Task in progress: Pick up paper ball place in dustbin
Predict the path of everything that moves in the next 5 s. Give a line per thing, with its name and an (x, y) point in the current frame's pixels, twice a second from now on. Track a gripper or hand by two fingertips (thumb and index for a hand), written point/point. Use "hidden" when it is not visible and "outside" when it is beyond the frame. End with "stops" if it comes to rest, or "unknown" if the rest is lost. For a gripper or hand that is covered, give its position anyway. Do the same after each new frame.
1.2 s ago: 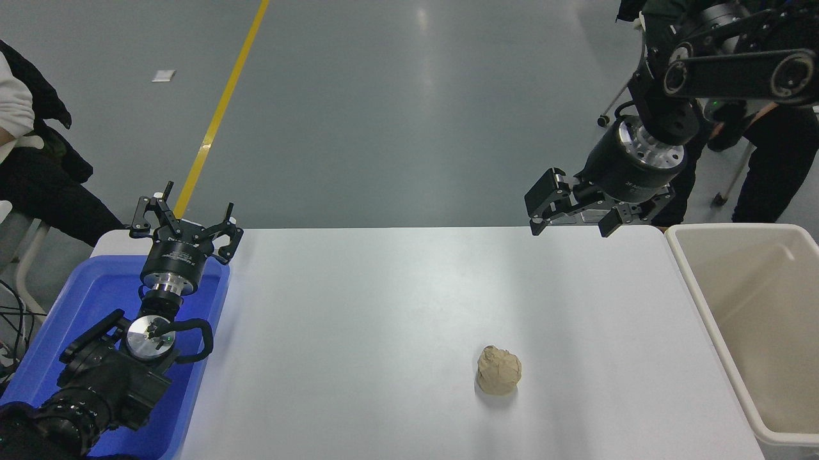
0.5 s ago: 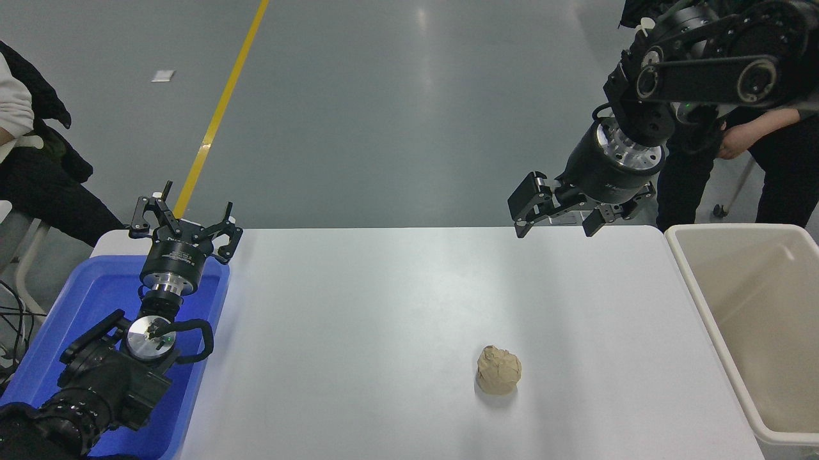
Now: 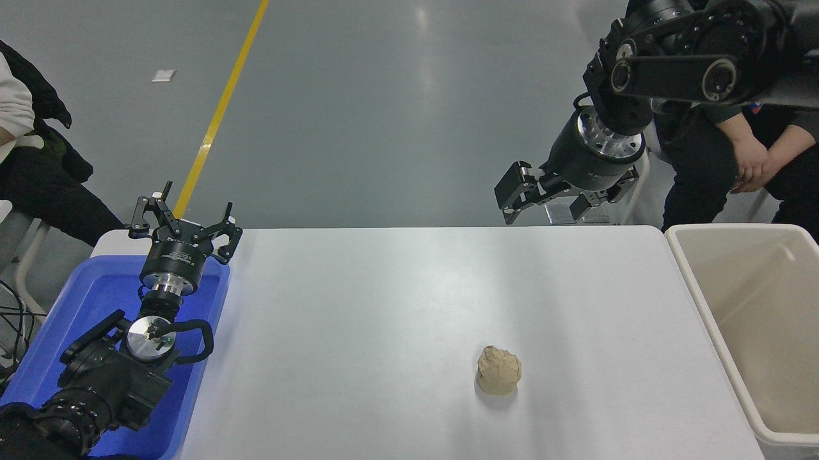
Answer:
crumpled brown paper ball: (498, 371) (498, 371) (498, 371) (498, 371) (498, 371) (498, 371) (498, 371) (498, 371) (500, 373) (509, 360) (525, 288)
left hand: (760, 175)/(751, 188) (775, 199)/(767, 213) (783, 212)/(775, 225) (778, 212)/(770, 225) outside (770, 195)/(765, 208) (770, 196)/(765, 209) (770, 197)/(764, 210) (769, 195)/(764, 208) (769, 195)/(764, 208) outside
right hand: (750, 176)/(740, 190) (763, 202)/(753, 215) (774, 208)/(767, 224) (774, 210)/(767, 224) outside (767, 193)/(759, 208) (766, 193)/(758, 209) (765, 193)/(756, 210) (765, 193)/(756, 210) (765, 193)/(756, 210) outside
robot's right gripper: (512, 215)/(574, 212) (521, 199)/(582, 198) (515, 200)/(576, 201) (486, 254)/(542, 249) (487, 272)/(538, 270) (475, 319)/(524, 317) (476, 344)/(524, 341) (471, 360)/(519, 358) (488, 374)/(519, 371) (510, 362)/(510, 362) (521, 289)/(521, 289)

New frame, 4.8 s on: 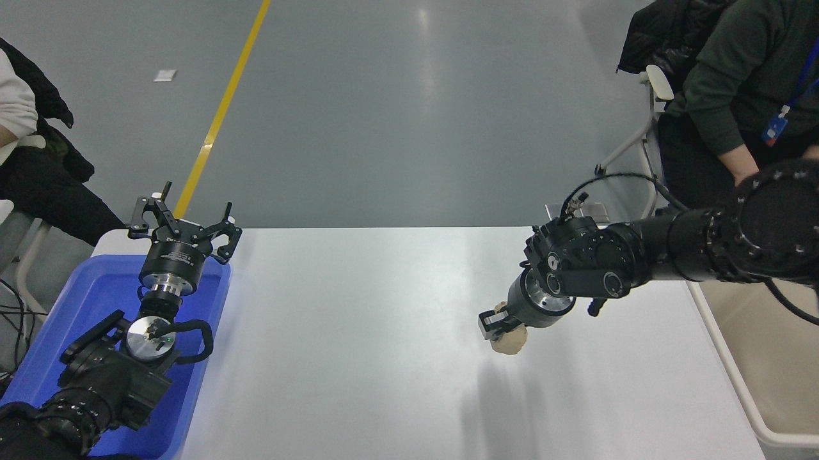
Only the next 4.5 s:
crumpled brown paper ball: (507, 331) (550, 227) (593, 141) (632, 110) (731, 80) hidden (811, 294) (809, 302) hidden hidden
robot's right gripper: (505, 330)/(505, 330) (546, 223)/(546, 223) (586, 134)/(586, 134) (613, 103)/(613, 103) (770, 84)/(770, 84) outside outside (794, 297)/outside (799, 275)/outside (790, 220)/(798, 270)

